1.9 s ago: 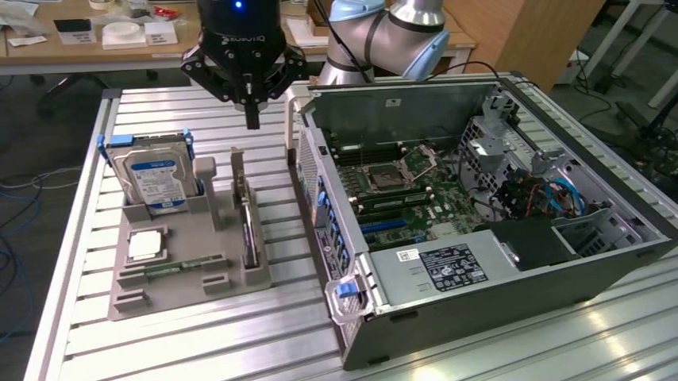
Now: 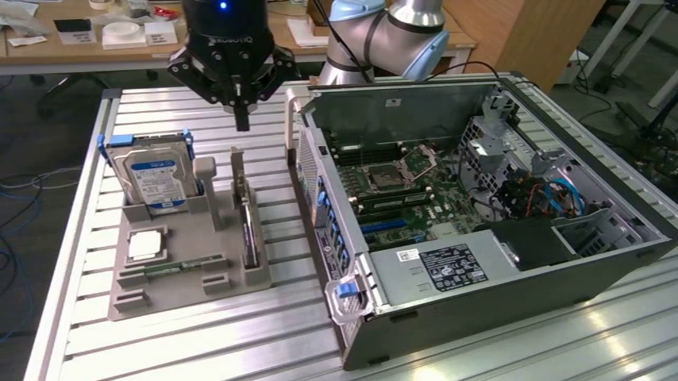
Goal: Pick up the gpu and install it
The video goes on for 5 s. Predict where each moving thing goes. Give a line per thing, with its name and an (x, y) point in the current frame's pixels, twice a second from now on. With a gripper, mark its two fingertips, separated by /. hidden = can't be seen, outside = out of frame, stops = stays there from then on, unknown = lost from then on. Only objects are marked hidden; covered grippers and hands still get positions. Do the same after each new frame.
gripper: (243, 128)/(243, 128) (242, 128)/(241, 128) (241, 128)/(241, 128) (241, 128)/(241, 128) (241, 128)/(241, 128) (241, 128)/(241, 128) (248, 128)/(234, 129) (258, 126)/(224, 128) (263, 123)/(215, 126) (263, 126)/(212, 129) (262, 134)/(211, 138)

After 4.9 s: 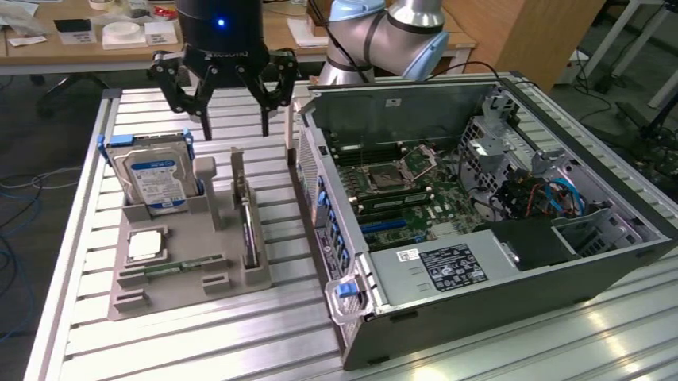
gripper: (262, 133)/(211, 137) (262, 137)/(211, 141) (262, 140)/(212, 144) (263, 142)/(212, 146) (263, 144)/(213, 148) (263, 147)/(213, 151) (263, 150)/(214, 155) (263, 153)/(214, 158) (264, 156)/(215, 161) (264, 159)/(215, 164) (264, 162)/(216, 166)

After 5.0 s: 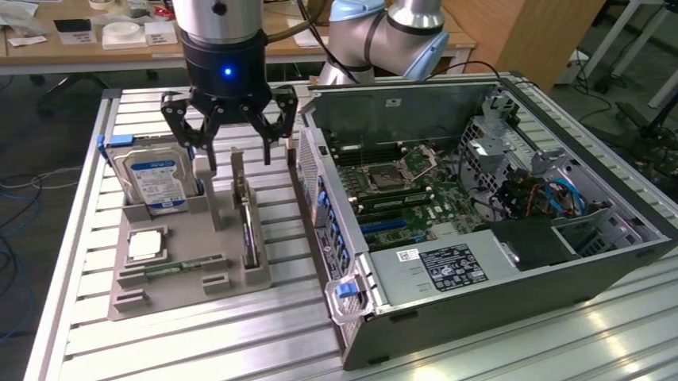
gripper: (264, 162)/(216, 166) (264, 164)/(216, 169) (264, 167)/(217, 172) (265, 172)/(217, 177) (266, 177)/(218, 183) (266, 181)/(219, 186) (266, 184)/(220, 190) (267, 186)/(220, 192) (267, 189)/(221, 195) (267, 193)/(221, 199) (267, 198)/(222, 204)

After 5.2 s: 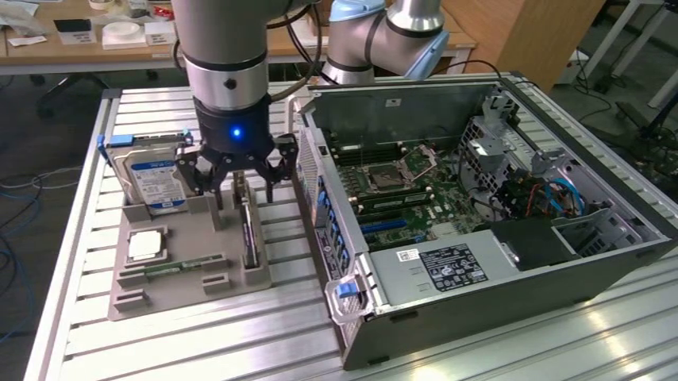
gripper: (267, 200)/(222, 206) (267, 205)/(223, 211) (267, 211)/(224, 217) (267, 215)/(224, 221) (267, 219)/(225, 225) (267, 223)/(225, 229) stops

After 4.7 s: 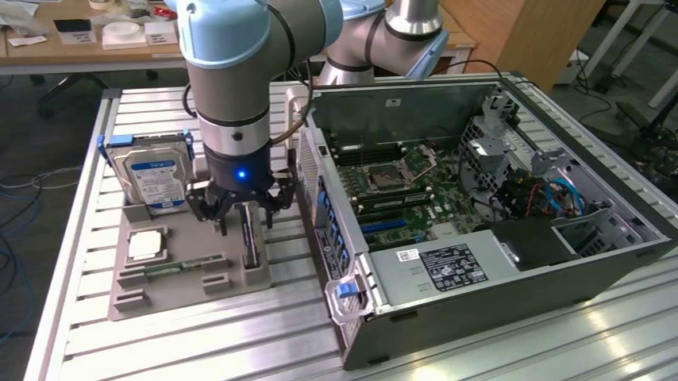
gripper: (267, 225)/(226, 231) (266, 225)/(226, 231) (266, 225)/(226, 232) (264, 227)/(228, 232) (261, 227)/(231, 232) (259, 228)/(234, 232) (256, 229)/(237, 232) stops

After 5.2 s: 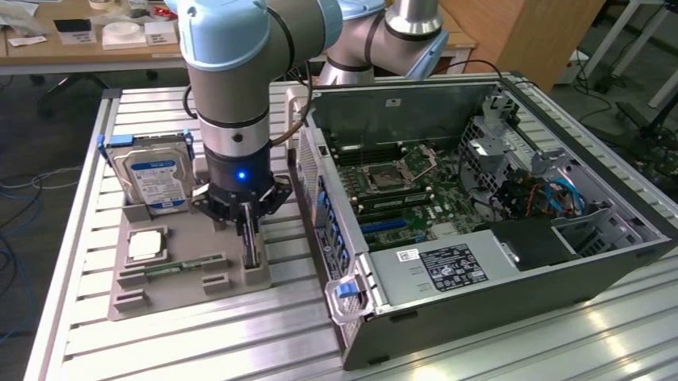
graphics card: (245, 215) (245, 215) (245, 214) (245, 212) (244, 210) (244, 207) (243, 202) (242, 198) (242, 193) (241, 188) (241, 183)
gripper: (253, 230)/(241, 232) (253, 230)/(241, 232) (253, 230)/(241, 232) (252, 227)/(240, 229) (252, 225)/(240, 226) (252, 222)/(239, 223) (251, 217)/(239, 219) (250, 210)/(238, 212) (249, 204)/(237, 206) (249, 198)/(236, 200) (248, 192)/(235, 194)

